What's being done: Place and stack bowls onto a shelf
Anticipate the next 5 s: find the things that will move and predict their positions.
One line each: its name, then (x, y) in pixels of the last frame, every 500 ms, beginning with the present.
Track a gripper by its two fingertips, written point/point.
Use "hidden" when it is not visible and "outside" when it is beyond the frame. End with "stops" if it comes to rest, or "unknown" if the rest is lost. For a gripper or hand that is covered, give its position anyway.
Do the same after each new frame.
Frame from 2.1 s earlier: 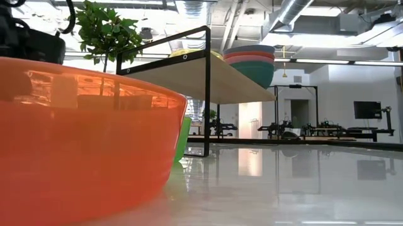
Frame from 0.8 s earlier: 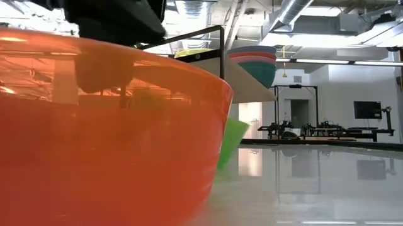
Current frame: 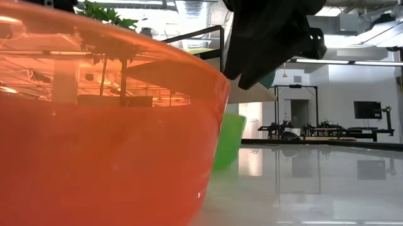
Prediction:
orange translucent bowl: (60, 132) (60, 132) (60, 132) (31, 122) stops
green translucent bowl: (195, 139) (196, 141) (198, 141) (232, 116) hidden (212, 26) (205, 43) (203, 53) stops
robot's left gripper: (75, 1)/(75, 1) outside (68, 6)/outside (65, 14)/(62, 2) (62, 20)/(60, 9) (61, 27)/(58, 17) (59, 34)/(57, 25) (54, 34)/(51, 25) (57, 34)/(54, 25) (59, 35)/(56, 27) (59, 37)/(57, 29)
robot's right gripper: (224, 87)/(237, 96) (229, 120)/(253, 128) (228, 139)/(249, 145) (258, 117)/(259, 118) outside (227, 34)/(227, 34) (220, 50)/(221, 51) (216, 38)/(224, 42) (224, 43)/(224, 43) (216, 32)/(217, 33) (212, 40)/(214, 41)

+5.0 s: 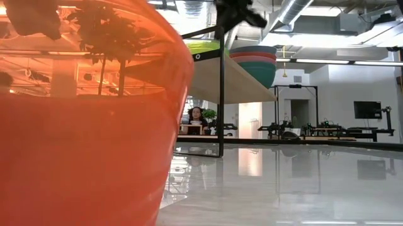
orange translucent bowl: (31, 122) (31, 122) (42, 121) (82, 113) stops
robot's left gripper: (59, 37)/(57, 29) (32, 32)/(25, 21) outside outside outside outside outside (2, 12)/outside (62, 113)/(62, 113) (94, 95)/(94, 95) (101, 108)/(101, 108)
robot's right gripper: (212, 40)/(214, 41) outside outside outside outside (227, 25)/(237, 33) (182, 107)/(217, 117) (160, 129)/(200, 140) (164, 114)/(207, 129) (204, 125)/(247, 137) (161, 43)/(195, 65)

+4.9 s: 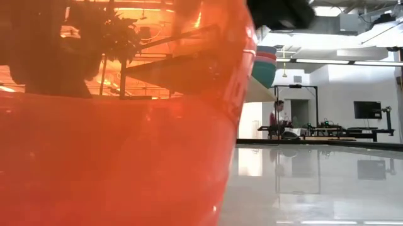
orange translucent bowl: (82, 113) (82, 113) (82, 113) (82, 113) (79, 113) (67, 113) (63, 113) stops
purple translucent bowl: hidden hidden hidden hidden hidden hidden hidden hidden (201, 39) (200, 49) (200, 51)
robot's left gripper: (97, 110)/(97, 110) (107, 108)/(107, 108) outside outside outside outside (34, 25)/(34, 25) (42, 37)/(42, 37) stops
robot's right gripper: (172, 52)/(208, 74) (147, 45)/(180, 67) (186, 65)/(217, 80) (192, 79)/(228, 94) (179, 131)/(215, 140) (191, 138)/(192, 138) (158, 5)/(159, 6) (225, 21)/(225, 22) (225, 44)/(226, 44) (218, 56)/(223, 58) outside/(236, 3)

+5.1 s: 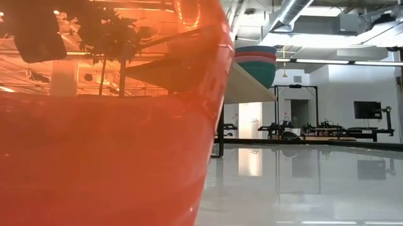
orange translucent bowl: (63, 113) (63, 113) (59, 113) (53, 92) (69, 35) hidden (192, 11) (207, 37) (206, 39) (206, 46) (206, 49)
robot's left gripper: (42, 40)/(42, 40) (62, 49)/(61, 45) (52, 58)/(49, 48) (51, 61)/(47, 51) (51, 61)/(47, 51) (52, 61)/(48, 51) (55, 62)/(51, 52) (56, 62)/(52, 52) (57, 62)/(54, 53) (62, 60)/(59, 51) outside
robot's right gripper: outside outside/(205, 36) (130, 130)/(193, 151) (150, 137)/(151, 137) (163, 29)/(163, 30) outside (213, 22)/(214, 22) (229, 42)/(229, 42) (225, 42)/(227, 43) (222, 32)/(228, 35) outside

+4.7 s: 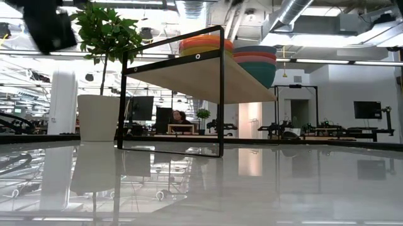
robot's left gripper: (64, 39)/(59, 27) outside outside outside (75, 10)/outside (75, 37)/(67, 26) stops
robot's right gripper: (224, 8)/(229, 12) outside outside outside (357, 1)/(346, 12) (349, 36)/(339, 44) (349, 38)/(339, 46) stops

